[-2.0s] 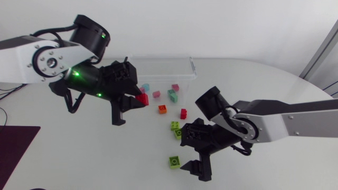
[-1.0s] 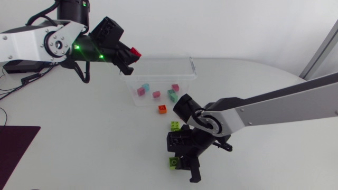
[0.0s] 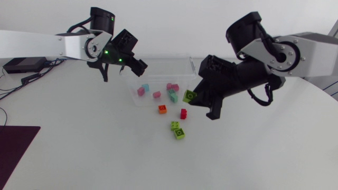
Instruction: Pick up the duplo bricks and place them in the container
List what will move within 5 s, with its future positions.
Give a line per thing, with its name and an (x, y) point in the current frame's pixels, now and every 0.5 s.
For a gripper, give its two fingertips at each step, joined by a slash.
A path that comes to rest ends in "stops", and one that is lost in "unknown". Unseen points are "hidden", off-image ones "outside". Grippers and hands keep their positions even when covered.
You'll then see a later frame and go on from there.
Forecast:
lime green duplo brick: (190, 97) (182, 78) (174, 59) (169, 74) (164, 89) hidden hidden hidden hidden hidden (163, 92)
lime green duplo brick: (179, 134) (179, 134) (179, 134) (179, 134) (179, 134) (179, 134) (179, 134) (180, 134) (184, 137) (186, 139) (185, 140)
lime green duplo brick: (175, 126) (175, 126) (175, 126) (175, 126) (175, 126) (175, 126) (175, 126) (175, 127) (178, 131) (176, 136) (173, 139)
robot's left gripper: (134, 57)/(148, 69) (125, 77)/(139, 94) (138, 99)/(146, 120) (150, 112)/(155, 133) (165, 117)/(169, 138) (167, 124)/(171, 144) (169, 122)/(173, 141) (172, 124)/(174, 137) (176, 130)/(178, 141) (162, 139)/(162, 151) (156, 133)/(158, 147)
robot's right gripper: (189, 105)/(191, 98) (180, 68)/(184, 62) (174, 66)/(178, 62) (184, 66)/(196, 55) (204, 98)/(217, 87) (204, 121)/(214, 107) (193, 144)/(200, 128) (188, 147)/(194, 131) (188, 148)/(194, 132) (187, 148)/(194, 133) (181, 150)/(187, 137)

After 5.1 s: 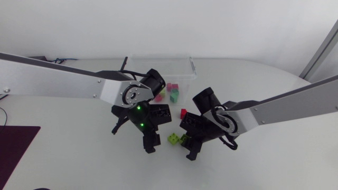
lime green duplo brick: (185, 140) (191, 102) (180, 61) (180, 82) (181, 94) stops
red duplo brick: (183, 113) (183, 113) (183, 113) (183, 113) (183, 113) (183, 113) (183, 113) (183, 114) (183, 109) (187, 83) (182, 61)
dark green duplo brick: (175, 92) (175, 92) (175, 92) (171, 92) (168, 92) stops
robot's left gripper: (156, 133)/(158, 148) (141, 117)/(145, 133) (123, 102)/(133, 119) (117, 96)/(129, 111) (98, 86)/(116, 98) (96, 93)/(114, 105) (93, 96)/(113, 108) (92, 96)/(113, 110) (81, 98)/(104, 111) (65, 105)/(91, 116) (51, 110)/(80, 118)
robot's right gripper: (182, 148)/(186, 139) (188, 111)/(192, 105) (178, 68)/(183, 64) (174, 71)/(184, 63) (187, 77)/(200, 66) (186, 109)/(195, 96) (182, 122)/(190, 110) (181, 122)/(186, 114) (183, 118)/(186, 114) (186, 92)/(190, 86) (178, 66)/(183, 61)

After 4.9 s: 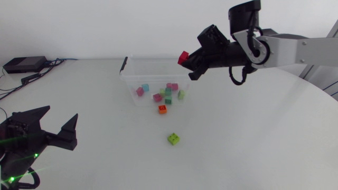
lime green duplo brick: (173, 139) (173, 139) (173, 139) (173, 139) (173, 139) (175, 137) (180, 112) (181, 70) (172, 74) (170, 93) hidden
red duplo brick: (183, 58) (177, 71) (171, 84) (165, 97) (165, 97) (165, 97) (165, 97) (165, 97) (165, 97) (165, 97) hidden
robot's left gripper: (52, 108)/(81, 117) (46, 112)/(77, 120) (35, 114)/(67, 118) (37, 116)/(67, 118) (40, 117)/(69, 118) stops
robot's right gripper: (181, 66)/(186, 62) (173, 72)/(180, 65) (176, 75)/(190, 62) (176, 120)/(188, 107) (171, 144)/(182, 131) (171, 146)/(177, 137) (181, 120)/(186, 115) (180, 74)/(186, 70) (172, 67)/(178, 63) (169, 63)/(183, 56) (158, 112)/(175, 101)

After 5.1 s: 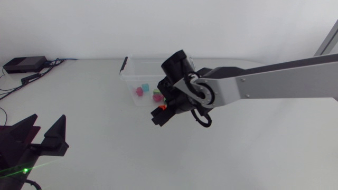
orange duplo brick: (162, 109) hidden hidden (162, 110) (163, 110) (164, 111) (165, 99) (168, 68) (180, 49) (178, 57) (179, 70)
robot's left gripper: (39, 117)/(69, 118) (39, 117)/(69, 118) (42, 116)/(71, 118) (48, 116)/(77, 120) (50, 116)/(79, 120) (51, 116)/(79, 120) (54, 116)/(82, 121) (54, 116)/(82, 121) (54, 116)/(82, 121) (52, 116)/(81, 121) (47, 116)/(76, 120)
robot's right gripper: (158, 118)/(174, 105) (152, 122)/(170, 112) (155, 120)/(172, 113) (155, 115)/(171, 110) (159, 113)/(170, 109) (161, 113)/(168, 111) (162, 113)/(169, 110) (164, 71)/(173, 69) (175, 52)/(182, 51) (171, 58)/(183, 56) (186, 42)/(209, 39)

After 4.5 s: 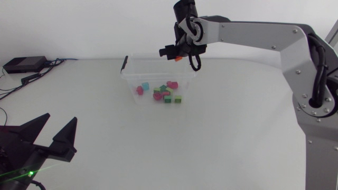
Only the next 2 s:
orange duplo brick: (178, 57) (179, 70) (180, 84) (180, 92) (180, 92)
robot's left gripper: (52, 116)/(81, 121) (47, 116)/(76, 120) (42, 116)/(72, 119) stops
robot's right gripper: (171, 58)/(183, 56) (186, 42)/(209, 39) (236, 48)/(267, 46) (273, 68)/(309, 68) (283, 88)/(320, 88)

